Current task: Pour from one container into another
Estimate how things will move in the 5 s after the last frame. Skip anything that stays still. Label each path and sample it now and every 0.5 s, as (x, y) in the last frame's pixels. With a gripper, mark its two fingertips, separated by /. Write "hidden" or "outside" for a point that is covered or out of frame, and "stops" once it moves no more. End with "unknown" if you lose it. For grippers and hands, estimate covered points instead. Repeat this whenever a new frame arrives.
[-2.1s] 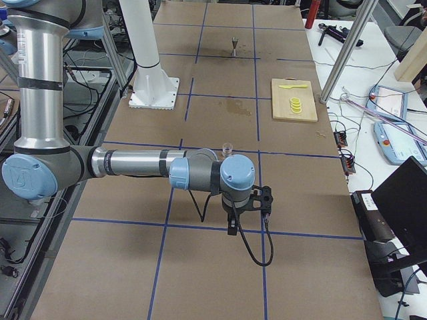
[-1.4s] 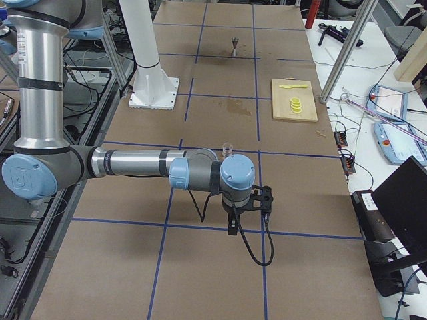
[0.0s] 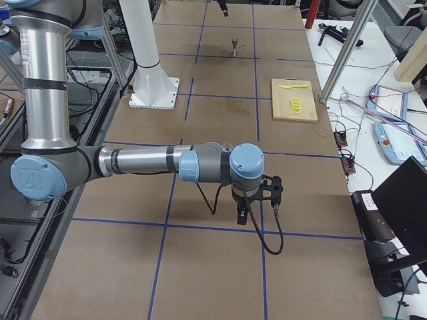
robot's left gripper: (226, 13)/(227, 18) (214, 30)/(215, 36) (211, 33)/(213, 39) (214, 34)/(216, 41) (217, 41)/(219, 48) (221, 43)/(224, 51) (230, 44)/(234, 52) (234, 43)/(239, 50) (235, 45)/(239, 52) (236, 47)/(239, 52) (238, 47)/(240, 49)
robot's right gripper: (244, 194)/(242, 219) (249, 186)/(249, 210) (250, 168)/(251, 191) (248, 151)/(248, 172) (244, 133)/(243, 153) (238, 121)/(236, 139) (235, 117)/(233, 134) (232, 116)/(230, 133) (229, 119)/(226, 135) (226, 119)/(224, 135) (225, 118)/(223, 133)

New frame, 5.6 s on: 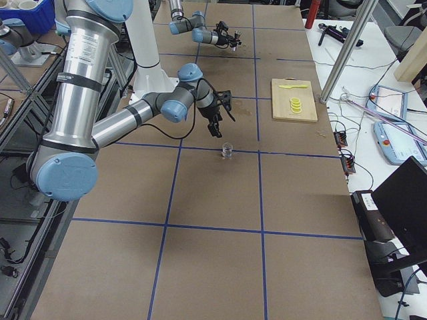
small clear glass cup: (228, 151) (228, 151) (228, 151) (228, 151) (228, 151) (228, 151) (228, 151) (228, 149) (229, 146) (233, 135) (236, 115)
metal jigger: (236, 41) (239, 39) (240, 38) (241, 41) (241, 43) (241, 44) (241, 45) (242, 45) (242, 46) (241, 47) (235, 54)
robot's left gripper: (240, 42)/(241, 44) (242, 39)/(243, 41) (244, 41)/(245, 43) (245, 45)/(245, 47) (245, 48)/(246, 50) (245, 49)/(246, 51) (245, 50)/(246, 52) (245, 50)/(245, 52) (245, 50)/(245, 53) (245, 53)/(245, 55) (238, 64)/(237, 66)
robot's right gripper: (220, 123)/(220, 139) (221, 128)/(221, 143) (218, 136)/(217, 150) (221, 137)/(221, 151) (226, 140)/(226, 153) (228, 145)/(227, 159) (228, 147)/(228, 159) (229, 148)/(229, 157) (232, 146)/(231, 154) (235, 133)/(237, 139) (237, 115)/(239, 121)

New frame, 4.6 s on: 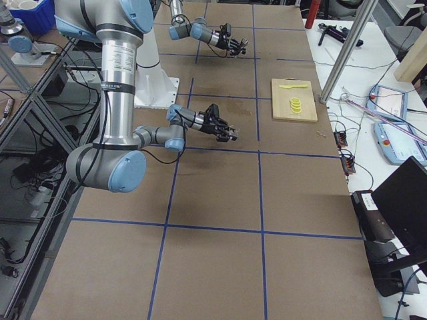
small clear glass cup: (234, 133) (236, 112) (238, 92) (239, 85) (241, 78) (243, 71) (243, 70) (243, 69) (244, 68) stops
metal jigger: (241, 47) (234, 56) (228, 64) (228, 68) (228, 72) (228, 76) stops
robot's left gripper: (244, 54)/(244, 56) (237, 66)/(235, 68) (230, 74)/(228, 75) (231, 81)/(229, 82) (232, 85)/(230, 86) stops
robot's right gripper: (236, 130)/(237, 136) (237, 112)/(240, 118) (237, 91)/(241, 96) (240, 79)/(245, 82) (242, 77)/(247, 79) (242, 75)/(248, 75) (242, 75)/(248, 73) (240, 75)/(246, 73) (243, 73)/(248, 69) (243, 70)/(249, 64) (244, 69)/(249, 63)

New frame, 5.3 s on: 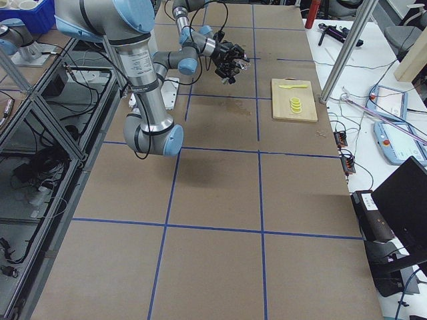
small clear glass cup: (244, 64) (243, 61) (243, 59) (243, 55) (244, 48) (245, 50) (245, 60) (246, 76) (247, 93) (247, 105) (246, 111)
metal jigger: (230, 75) (230, 75) (230, 75) (230, 74) (231, 74) (234, 70) (240, 65) (245, 57) (249, 48) (249, 37) (246, 33)
robot's left gripper: (233, 85)/(231, 86) (234, 85)/(231, 85) (233, 84)/(231, 85) (233, 84)/(231, 85) (233, 83)/(231, 84) (237, 79)/(235, 80) (247, 71)/(245, 72) (255, 60)/(254, 61) (256, 53)/(255, 55) (253, 43)/(253, 44) (250, 36)/(251, 38)
robot's right gripper: (245, 68)/(250, 62) (245, 66)/(250, 60) (243, 64)/(248, 57) (243, 60)/(248, 54) (244, 52)/(249, 48) (245, 51)/(249, 50) (244, 64)/(248, 65) (247, 82)/(249, 86) (248, 99)/(249, 104) (249, 104)/(249, 110) (246, 114)/(246, 122)

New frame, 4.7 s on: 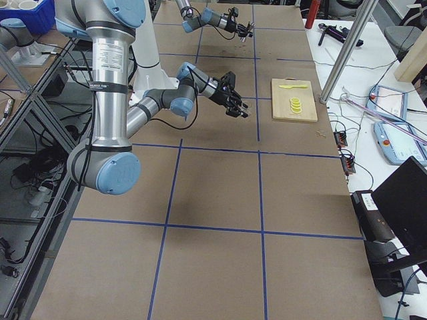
small clear glass cup: (246, 109) (245, 112) (245, 115) (244, 116) (244, 117) (243, 119) (239, 125) (236, 129) (234, 133) (232, 136) (230, 139)
metal jigger: (248, 32) (244, 35) (241, 37) (239, 40) (239, 42) (239, 43) stops
robot's left gripper: (252, 37)/(252, 39) (248, 38)/(248, 40) (244, 41)/(245, 42) (243, 42)/(244, 43) (243, 45)/(244, 46) (243, 45)/(244, 47) (243, 45)/(244, 47) (243, 45)/(244, 47) (243, 44)/(244, 48) (241, 43)/(243, 49) (238, 46)/(241, 53)
robot's right gripper: (248, 108)/(248, 116) (246, 116)/(246, 124) (246, 116)/(246, 124) (246, 116)/(246, 124) (246, 117)/(246, 125) (246, 118)/(245, 126) (240, 124)/(240, 133) (237, 130)/(237, 138) (236, 133)/(235, 141) (234, 135)/(233, 143) (233, 138)/(232, 146)

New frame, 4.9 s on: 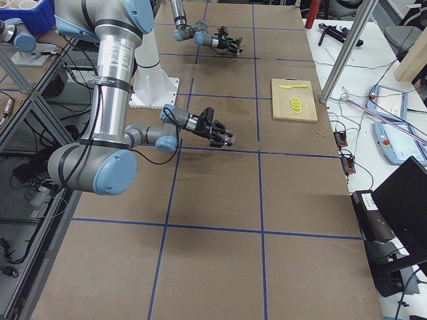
small clear glass cup: (230, 139) (230, 140) (229, 142) (228, 144) (224, 147) (221, 149) stops
robot's left gripper: (239, 45)/(242, 52) (236, 47)/(238, 54) (231, 47)/(232, 54) (226, 46)/(226, 53) (220, 40)/(219, 47) (219, 38)/(217, 45) (219, 38)/(217, 45) (219, 38)/(217, 44) (218, 36)/(216, 43) (219, 31)/(216, 37) (228, 17)/(223, 24)
robot's right gripper: (233, 137)/(232, 145) (233, 139)/(232, 147) (232, 140)/(232, 148) (231, 143)/(230, 151) (227, 145)/(227, 152) (224, 148)/(223, 155) (224, 148)/(223, 156) (223, 146)/(222, 158) (222, 144)/(221, 158) (214, 143)/(214, 157) (204, 142)/(205, 156)

